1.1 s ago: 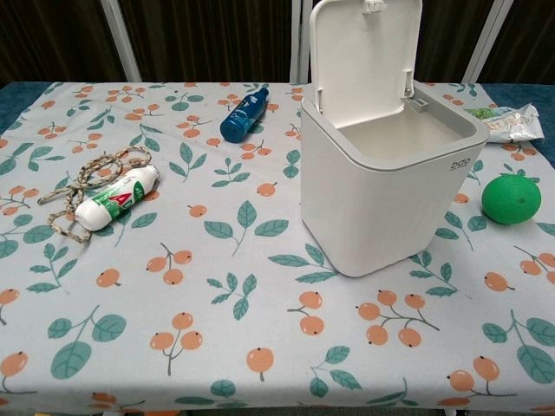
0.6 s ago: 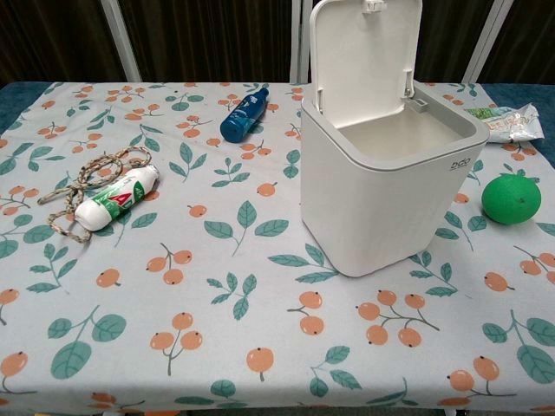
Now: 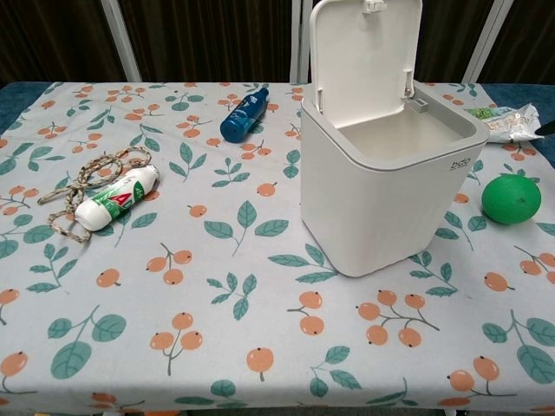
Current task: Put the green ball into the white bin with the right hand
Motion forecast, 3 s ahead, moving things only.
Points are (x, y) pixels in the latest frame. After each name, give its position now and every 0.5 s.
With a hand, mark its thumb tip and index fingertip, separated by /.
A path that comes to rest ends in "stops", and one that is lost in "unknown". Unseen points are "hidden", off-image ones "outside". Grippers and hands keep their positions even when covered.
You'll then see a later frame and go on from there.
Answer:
green ball: (511, 199) (511, 199) (512, 197) (539, 88) (481, 49) (399, 151) hidden
right robot hand: (553, 206)/(536, 133) (528, 224)/(481, 153) (514, 224)/(480, 185) (540, 126)/(504, 72) (478, 98)/(435, 33) (444, 129)/(389, 36) outside

